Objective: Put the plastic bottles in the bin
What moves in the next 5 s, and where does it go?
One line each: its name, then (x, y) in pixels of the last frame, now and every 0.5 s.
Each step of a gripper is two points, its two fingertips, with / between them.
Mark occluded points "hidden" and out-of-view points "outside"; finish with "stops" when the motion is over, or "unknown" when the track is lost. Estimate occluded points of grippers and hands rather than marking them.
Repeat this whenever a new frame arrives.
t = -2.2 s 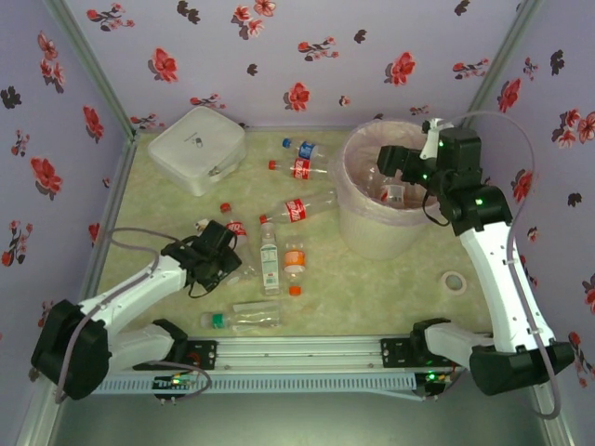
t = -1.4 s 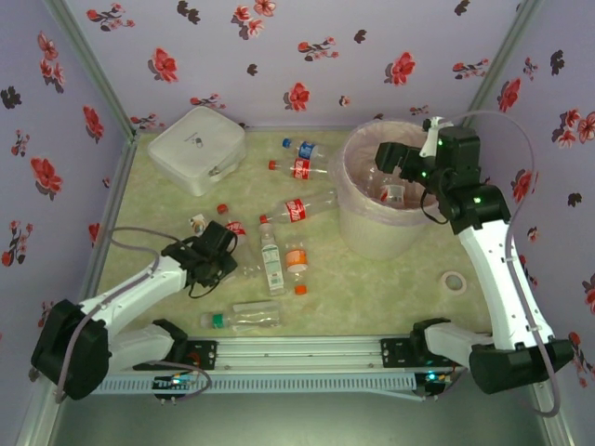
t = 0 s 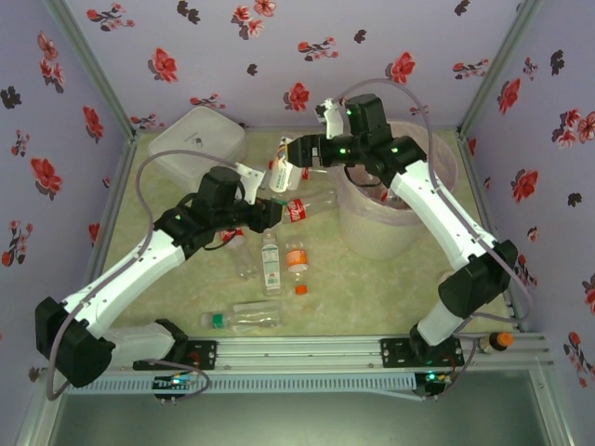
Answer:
green-capped bottle with printed white label: (284, 169) (293, 160) (344, 165) (395, 170) (391, 185) (390, 185) (390, 184) (390, 184) (390, 184) hidden hidden
Coca-Cola bottle: (237, 242) (237, 242) (237, 242) (237, 242) (237, 242) (237, 242) (237, 242) (235, 240) (239, 182) (268, 171) (287, 162)
robot's left gripper: (273, 205)/(282, 208) (266, 202)/(294, 212) (221, 215)/(254, 208) (217, 243)/(249, 233) (219, 254)/(249, 242) (222, 258)/(251, 242) (226, 270)/(252, 255) (233, 263)/(246, 256) (231, 220)/(245, 218) (256, 210)/(267, 212) (262, 213)/(272, 216)
robot's right gripper: (287, 153)/(307, 151) (296, 138)/(310, 136) (402, 94)/(423, 92) (393, 143)/(412, 141) (383, 171)/(399, 170) (378, 168)/(414, 169) (392, 155)/(431, 154) (388, 155)/(427, 153) (348, 151)/(376, 146) (284, 145)/(312, 142) (274, 150)/(293, 151)

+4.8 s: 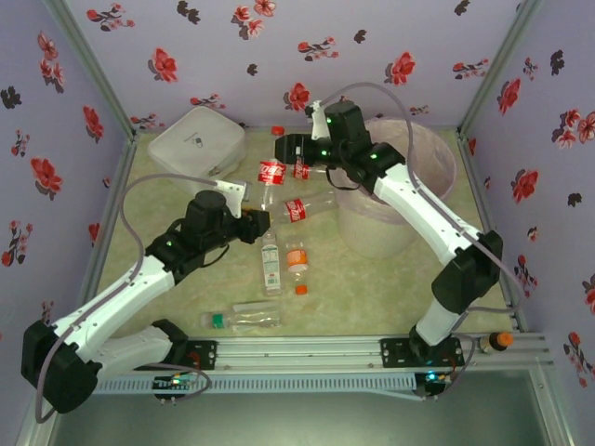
green-capped bottle with printed white label: hidden hidden hidden (389, 183) (385, 183) (378, 183) (371, 185) stops
Coca-Cola bottle: (271, 171) (311, 149) (351, 128) (394, 117) (413, 150) (400, 176) (394, 178) stops
robot's left gripper: (259, 211)/(269, 214) (267, 214)/(276, 216) (249, 209)/(279, 212) (245, 226)/(276, 225) (245, 229)/(276, 226) (244, 233)/(275, 230) (246, 236)/(277, 233) (248, 243)/(280, 242) (237, 286)/(273, 294) (239, 305)/(269, 323) (244, 307)/(272, 328)
robot's right gripper: (276, 148)/(298, 148) (276, 148)/(285, 148) (297, 118)/(304, 117) (421, 78)/(432, 77) (415, 117)/(425, 116) (395, 153)/(403, 152) (388, 152)/(396, 153) (391, 150)/(418, 153) (381, 144)/(413, 147) stops

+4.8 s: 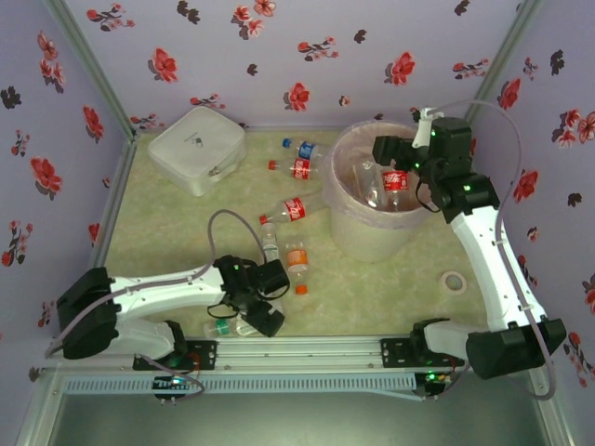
clear bottle with green neck band: (244, 321) (244, 320) (242, 305) (260, 238) (273, 198) (278, 189) (284, 189) (299, 181) (355, 148) (388, 132) (388, 141)
white-capped bottle with white label: (271, 260) (269, 258) (265, 248) stops
robot's left gripper: (243, 306)/(271, 326) (244, 304)/(271, 323) (240, 290)/(257, 298) (252, 213)/(270, 221) (271, 186)/(288, 199) (271, 178)/(287, 192) (281, 181)/(295, 196) (271, 174)/(297, 197) (253, 194)/(283, 207) (253, 221)/(283, 233) (254, 228)/(283, 240)
robot's right gripper: (381, 141)/(413, 144) (382, 140)/(415, 143) (380, 140)/(412, 142) (348, 145)/(372, 142) (299, 165)/(324, 154) (285, 183)/(303, 171) (276, 185)/(290, 174) (285, 174)/(295, 166) (372, 102)/(389, 97) (378, 117)/(397, 117) (371, 136)/(389, 136)

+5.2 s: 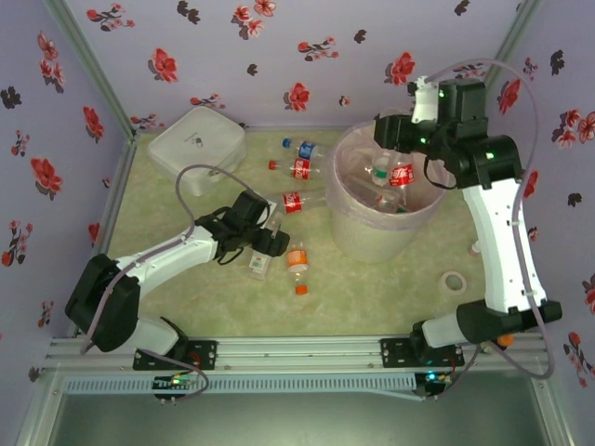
clear bottle with green neck band: (388, 144) (378, 159) (371, 165) (373, 166) (376, 163) (375, 160) (373, 160) (373, 160) (376, 156) (396, 135) (393, 167)
robot's left gripper: (253, 228)/(283, 240) (251, 230)/(281, 242) (252, 230)/(281, 242) (251, 232)/(280, 243) (248, 233)/(277, 245) stops
robot's right gripper: (378, 128)/(397, 127) (367, 132)/(385, 133) (359, 145)/(376, 147) (363, 144)/(378, 148) (377, 145)/(409, 151) (377, 125)/(407, 129) (370, 129)/(388, 131) (365, 140)/(401, 135) (362, 152)/(377, 148) (395, 127)/(413, 123) (375, 160)/(399, 157)

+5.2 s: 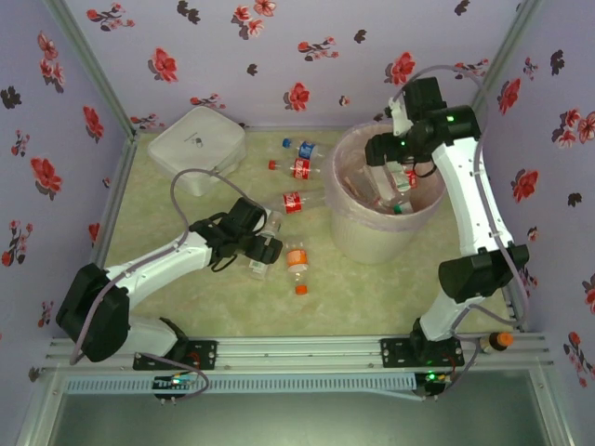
Coca-Cola bottle: (403, 177) (403, 178) (403, 179) (403, 179) (403, 179) hidden hidden hidden hidden (412, 186) (413, 187)
white-capped bottle with white label: (265, 246) (265, 246) (265, 246) (266, 222) (267, 184) (279, 177) (291, 169) (336, 170) (382, 171) (409, 173) (408, 176)
robot's left gripper: (244, 235)/(274, 248) (244, 240)/(274, 254) (248, 249)/(275, 261) (251, 252)/(266, 259) (255, 203)/(271, 210) (272, 190)/(285, 198) (268, 186)/(297, 203) (264, 191)/(295, 206) (260, 199)/(291, 210) stops
robot's right gripper: (373, 158)/(402, 156) (380, 155)/(397, 154) (384, 139)/(409, 140) (376, 138)/(401, 139) (325, 136)/(349, 136) (285, 142)/(307, 141) (290, 136)/(298, 136) (414, 74)/(431, 73) (400, 123)/(414, 119) (393, 144)/(406, 140) (392, 134)/(426, 130)

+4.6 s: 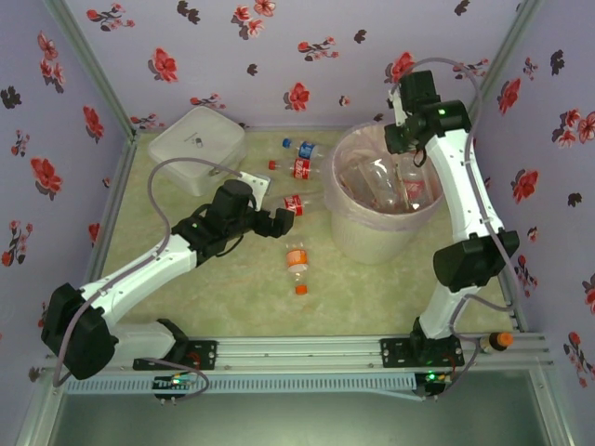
blue-labelled bottle: (310, 151) (310, 151) (310, 151) (310, 151) (310, 151) (310, 151) (310, 151) (311, 151) (302, 146) (274, 125) (259, 139)
Coca-Cola bottle: (303, 169) (303, 169) (303, 169) (303, 169) (303, 169) (304, 169) (308, 171) (313, 172) (315, 173) (315, 171) (315, 166)
robot's left gripper: (259, 202)/(289, 212) (258, 203)/(289, 213) (261, 212)/(291, 221) (246, 185)/(275, 182) (262, 144)/(283, 128) (277, 151)/(295, 133) (288, 156)/(303, 138) (294, 152)/(301, 140) (282, 151)/(287, 142) (251, 117)/(257, 109) (246, 137)/(254, 135)
robot's right gripper: (393, 144)/(406, 140) (397, 135)/(428, 131) (400, 154)/(418, 153) (409, 138)/(439, 139) (397, 151)/(426, 153) (398, 157)/(426, 158) (399, 161)/(427, 161) (400, 161)/(428, 161) (402, 160)/(429, 161) (398, 154)/(423, 154) (340, 146)/(363, 139)

